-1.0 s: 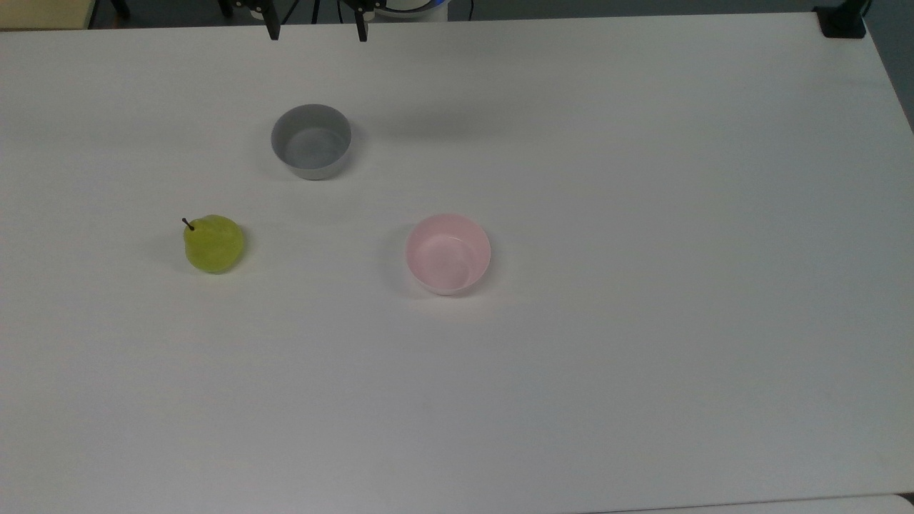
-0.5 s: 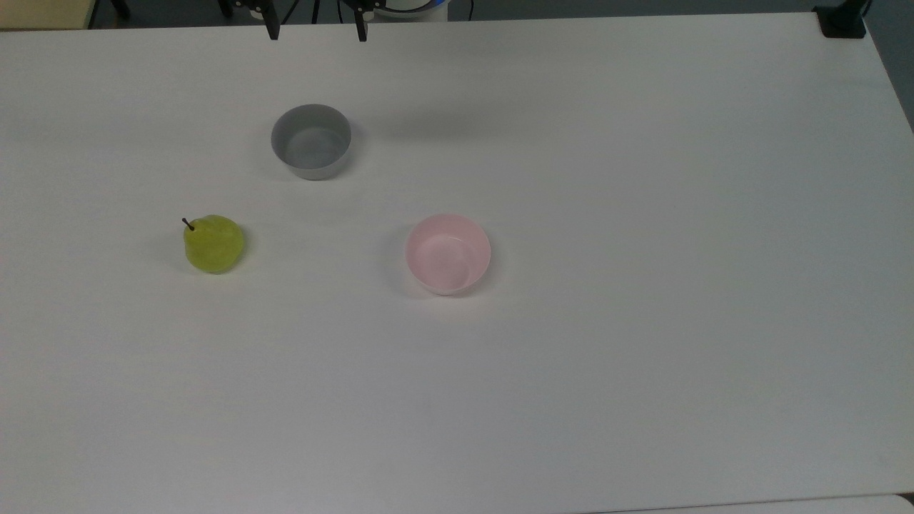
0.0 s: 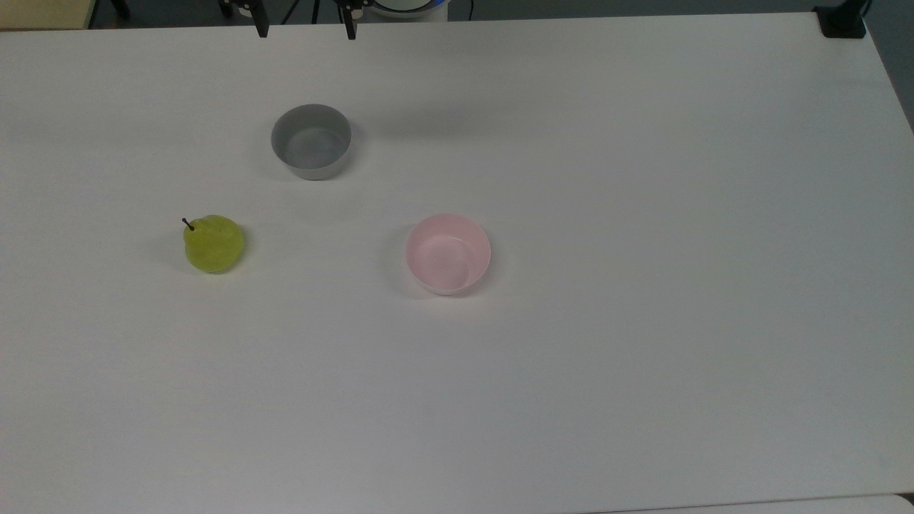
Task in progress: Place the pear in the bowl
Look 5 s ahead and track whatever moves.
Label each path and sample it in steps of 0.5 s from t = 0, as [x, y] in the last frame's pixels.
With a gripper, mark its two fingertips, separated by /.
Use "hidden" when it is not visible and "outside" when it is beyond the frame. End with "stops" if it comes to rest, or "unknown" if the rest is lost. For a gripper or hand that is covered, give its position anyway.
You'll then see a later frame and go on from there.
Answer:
green pear: [214, 244] [214, 244] [214, 244] [214, 244] [214, 244] [213, 245] [208, 247] [208, 248] [207, 239] [332, 201] [421, 205]
gripper: [269, 32]/[349, 34] [219, 46]/[300, 35] [184, 146]/[260, 140] [172, 196]/[243, 197] [168, 214]/[232, 225] [175, 229]/[236, 244] [187, 239]/[231, 250] [186, 240]/[231, 251] [183, 231]/[231, 242] [297, 190]/[351, 193] [398, 198]/[451, 198]

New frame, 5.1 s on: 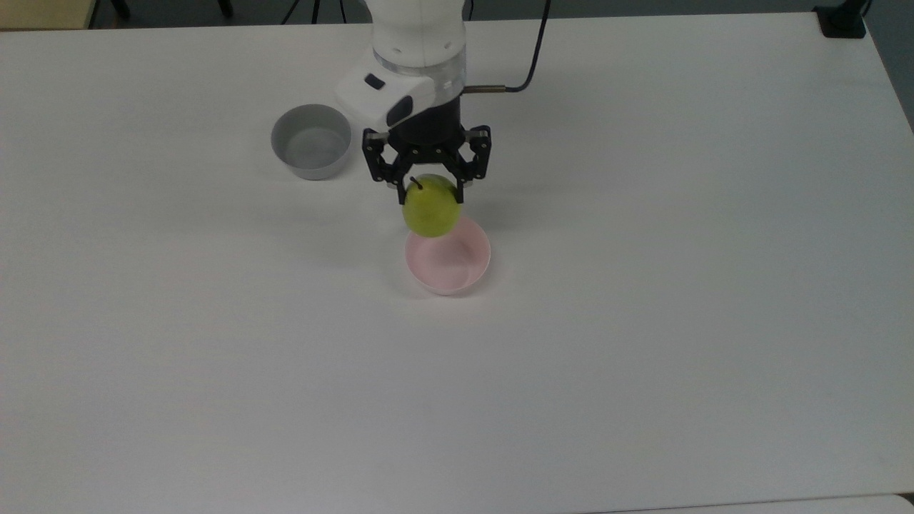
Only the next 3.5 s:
green pear: [431, 206] [445, 241] [446, 254] stops
gripper: [405, 201]/[458, 201] [421, 239]/[469, 238] [423, 254]/[469, 255] [418, 254]/[472, 257] [400, 228]/[467, 235] [366, 126]/[439, 142] [272, 34]/[351, 41] [252, 31]/[332, 34]

